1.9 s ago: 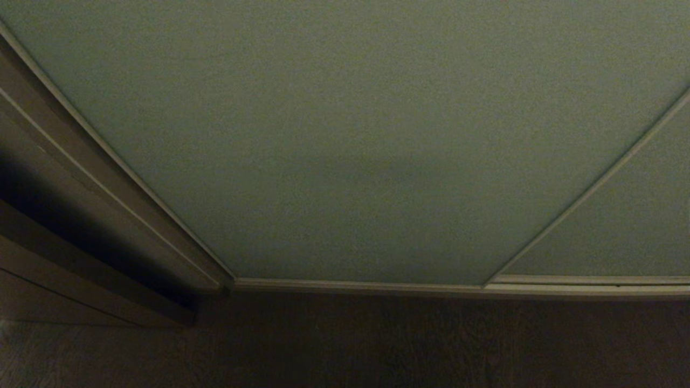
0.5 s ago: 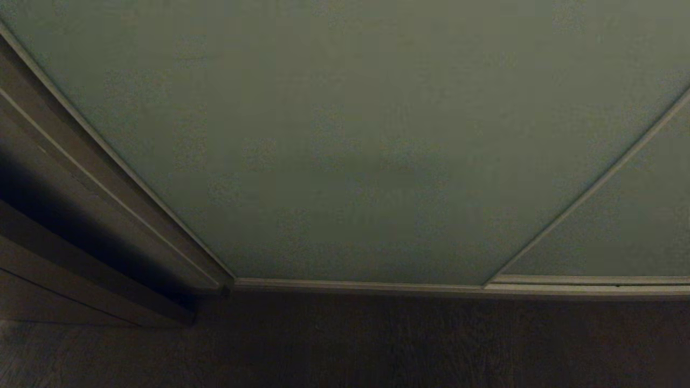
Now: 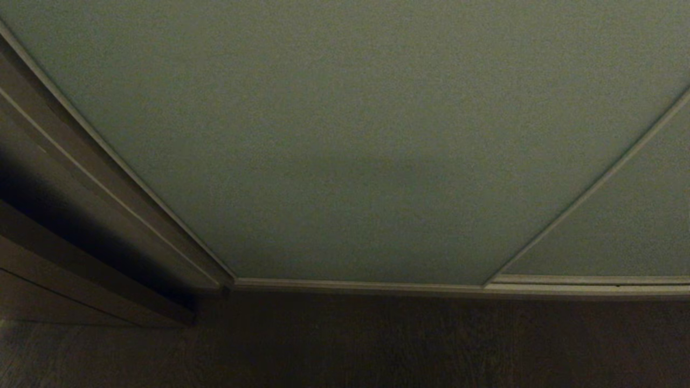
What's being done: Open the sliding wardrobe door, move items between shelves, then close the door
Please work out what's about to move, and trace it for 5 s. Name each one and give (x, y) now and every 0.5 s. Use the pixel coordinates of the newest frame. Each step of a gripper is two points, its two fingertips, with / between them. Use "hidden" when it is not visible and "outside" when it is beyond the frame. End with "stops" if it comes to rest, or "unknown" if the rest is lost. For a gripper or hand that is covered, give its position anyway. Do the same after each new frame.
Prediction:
pale green sliding wardrobe door: (358, 121) (358, 121) (358, 121) (358, 121) (358, 121) (358, 121) (363, 121) (377, 121) (391, 122) (416, 125) (442, 127)

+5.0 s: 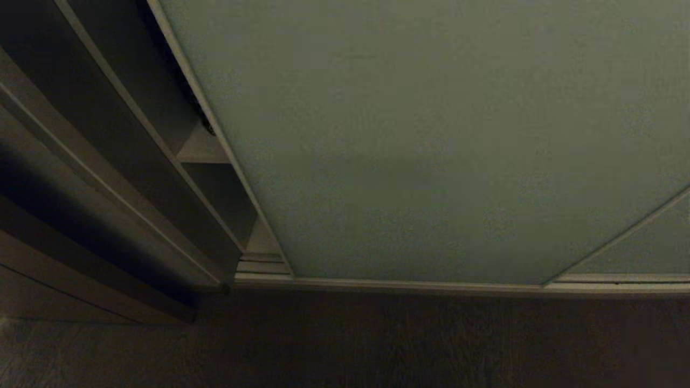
pale green sliding wardrobe door: (442, 127) (460, 129) (477, 131) (495, 134) (513, 136) (525, 138) (535, 141) (546, 144) (565, 151) (587, 161) (603, 176)
robot's left gripper: outside outside outside (279, 5)/(280, 5) (296, 3)/(297, 3) (270, 8)/(271, 7) (332, 36)/(333, 36) (373, 66)/(374, 66) (406, 73)/(407, 73) (390, 66)/(392, 66) (233, 40)/(234, 40)

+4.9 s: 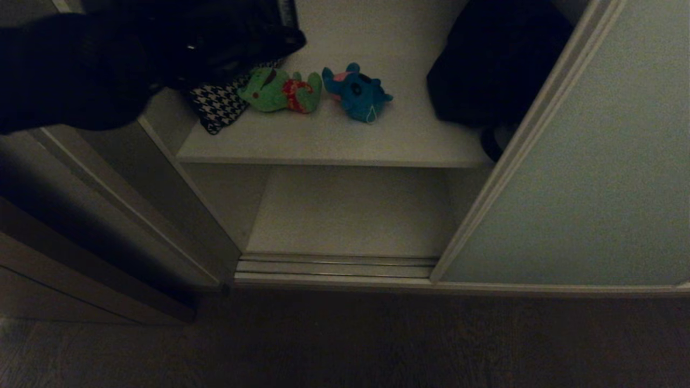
pale green sliding wardrobe door: (602, 172) (607, 185) (613, 197) (617, 205) (618, 206) (619, 209) (621, 236) (623, 278) (624, 295) stops
green plush toy with red bib: (280, 92) (280, 92) (280, 92) (280, 92) (280, 92) (280, 93) (278, 105) (274, 122) (273, 128) stops
robot's left gripper: (278, 27)/(279, 27) (99, 147)/(101, 147) (8, 371)/(9, 371) outside outside outside outside outside outside outside (138, 74)/(160, 73)

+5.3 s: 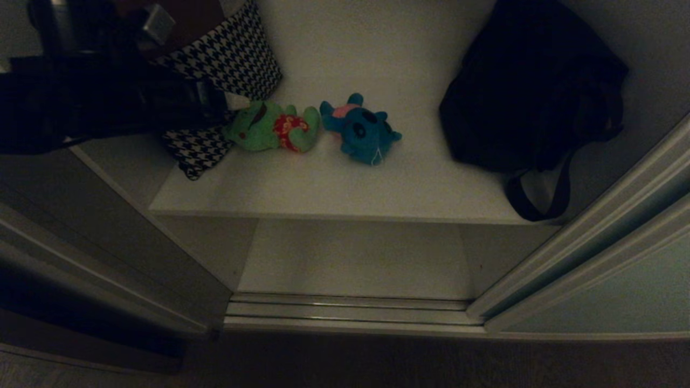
green plush toy with red bib: (273, 128) (279, 123) (281, 119) (284, 120) (285, 118) (287, 115) (272, 96) (257, 77) (198, 134) (100, 267) (95, 385)
robot's left gripper: (215, 106)/(246, 105) (252, 122)/(288, 120) (249, 107)/(291, 106) (254, 118)/(296, 120) (263, 123)/(294, 124) (277, 120)/(284, 121) (263, 99)/(271, 99) (235, 80)/(243, 80) (175, 109)/(185, 109) (42, 254)/(55, 255) outside

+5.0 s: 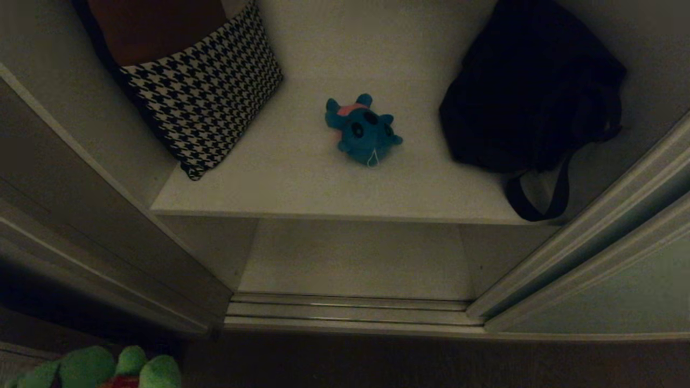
pale green sliding wardrobe door: (624, 295) (624, 295) (622, 248) (621, 231) (621, 231) (622, 235) (623, 241) stops
green plush toy with red bib: (95, 385) (95, 387) (94, 386) (93, 386) (93, 386) (93, 386) (93, 386) (93, 386) (86, 383) (81, 369) (127, 330)
robot's left gripper: outside outside outside outside outside outside outside outside outside outside (83, 338)/(95, 339)

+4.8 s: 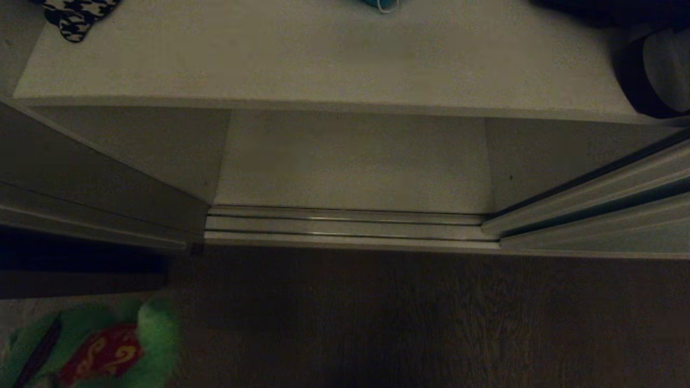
green plush toy with red bib: (88, 351) (185, 299) (244, 259) (263, 207) (271, 164) (273, 151) (274, 146) stops
robot's left gripper: (38, 379)/(51, 380) (152, 300)/(161, 301) (214, 260)/(221, 261) (238, 210)/(245, 210) (251, 173)/(258, 173) (264, 165)/(270, 164) (262, 158)/(268, 157) (256, 160)/(271, 157) (245, 159)/(274, 154) (239, 159)/(265, 156) (233, 200)/(233, 200)

